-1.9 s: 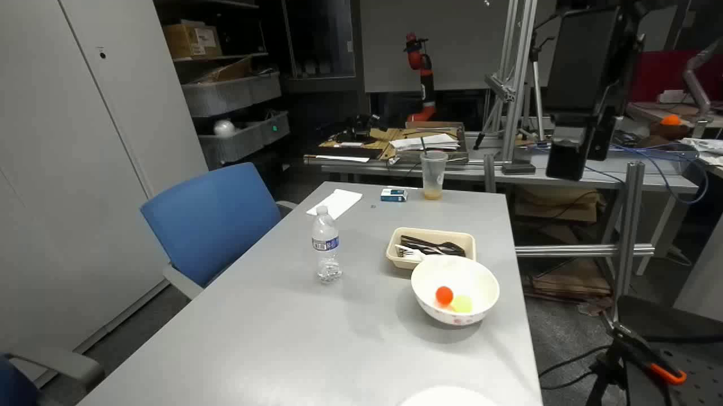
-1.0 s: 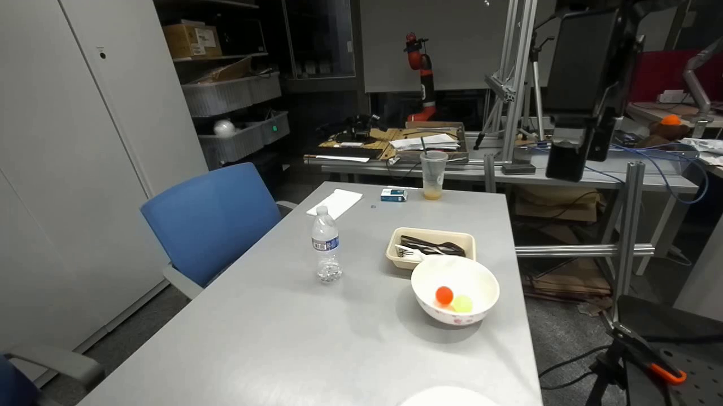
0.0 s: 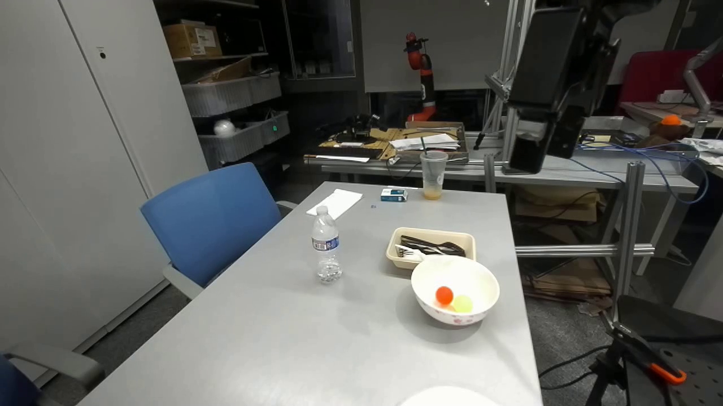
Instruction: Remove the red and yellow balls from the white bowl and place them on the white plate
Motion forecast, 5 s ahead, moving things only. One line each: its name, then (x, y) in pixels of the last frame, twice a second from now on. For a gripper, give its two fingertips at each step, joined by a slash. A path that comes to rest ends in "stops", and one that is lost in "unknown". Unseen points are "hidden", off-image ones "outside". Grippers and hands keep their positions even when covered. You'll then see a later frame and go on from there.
gripper: (557, 153)/(524, 167) (546, 154)/(505, 170) (551, 157)/(508, 174) (551, 158)/(508, 174) (527, 175)/(480, 199) (511, 175)/(463, 200) (511, 175)/(463, 201) (507, 170)/(463, 190) (484, 184)/(444, 199) (474, 218)/(437, 233) (481, 234)/(445, 249)

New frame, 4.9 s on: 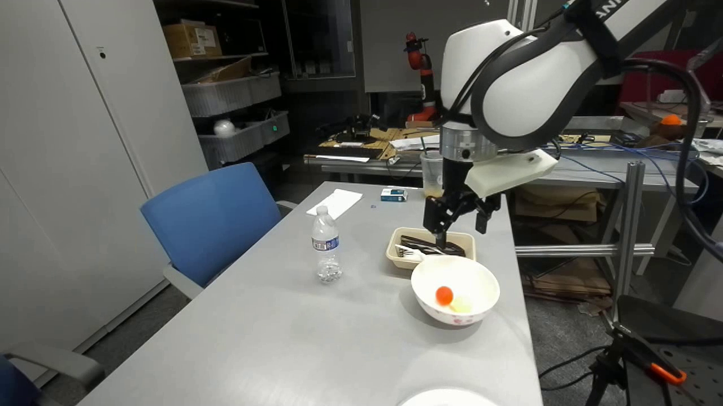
gripper: (479, 231)/(443, 246) (484, 237)/(448, 252) (480, 234)/(443, 248) (479, 236)/(440, 249) (478, 236)/(439, 249) (472, 256)/(435, 268) (469, 268)/(434, 279) (464, 276)/(429, 287) (463, 284)/(435, 293) (458, 288)/(443, 292) (459, 282)/(444, 285)

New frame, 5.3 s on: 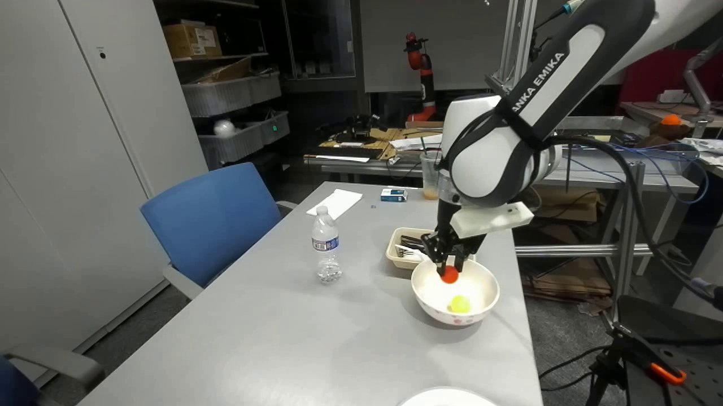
red ball: (448, 274) (450, 270) (448, 295) (464, 345) (480, 382) hidden hidden hidden hidden hidden hidden
gripper: (458, 269)/(443, 273) (458, 263)/(443, 268) (457, 287)/(442, 294) (471, 334)/(458, 345) (489, 380)/(476, 394) outside (487, 401)/outside (489, 378)/outside (482, 312)/(455, 343) (462, 267)/(432, 290) (462, 259)/(430, 278)

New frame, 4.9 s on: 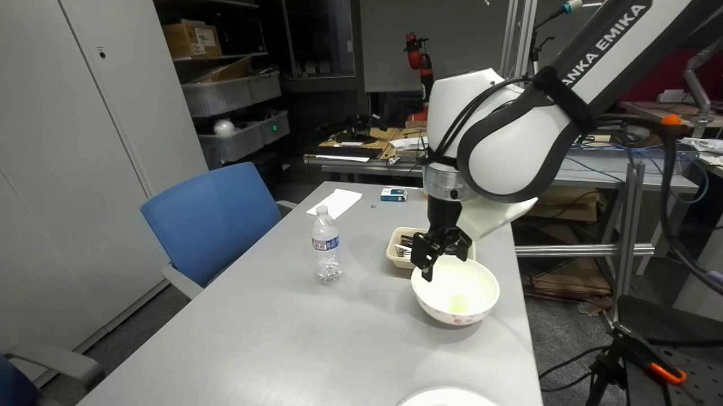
gripper: (461, 259)/(429, 278) (469, 265)/(437, 282) (474, 268)/(441, 283) (474, 267)/(441, 283) (473, 269)/(441, 284) (477, 283)/(444, 300) (478, 283)/(444, 300) (478, 287)/(446, 304) (476, 289)/(444, 307) (476, 293)/(444, 310) (468, 303)/(451, 312)

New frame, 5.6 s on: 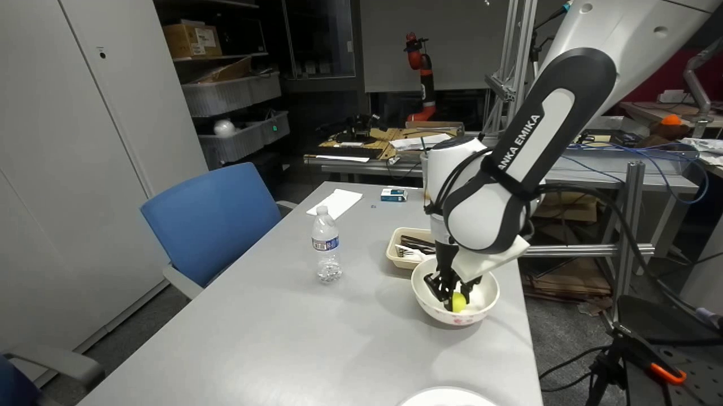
yellow ball: (456, 302) (466, 291) (476, 290) (473, 309) (470, 328) (475, 359) (479, 388) hidden hidden hidden hidden
gripper: (465, 301)/(450, 308) (474, 289)/(461, 298) (482, 287)/(469, 297) (468, 289)/(455, 301) (470, 319)/(460, 333) (481, 353)/(472, 369) (486, 392)/outside outside outside outside (494, 339)/(478, 380)

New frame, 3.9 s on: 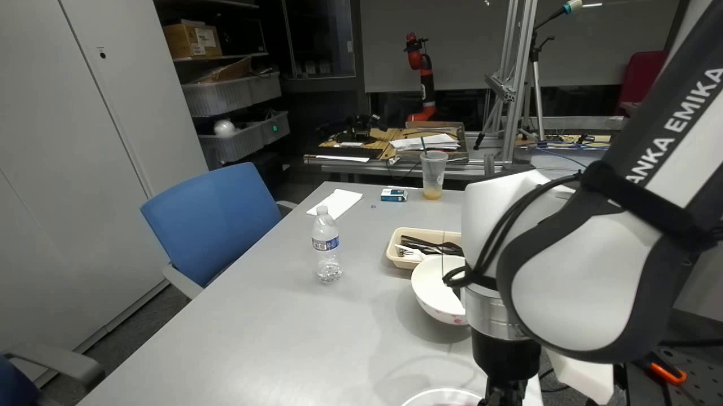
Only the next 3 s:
gripper: outside outside (498, 349)/(482, 391) (484, 297)/(467, 333) (488, 257)/(469, 288) (498, 231)/(477, 256) (501, 232)/(480, 257)

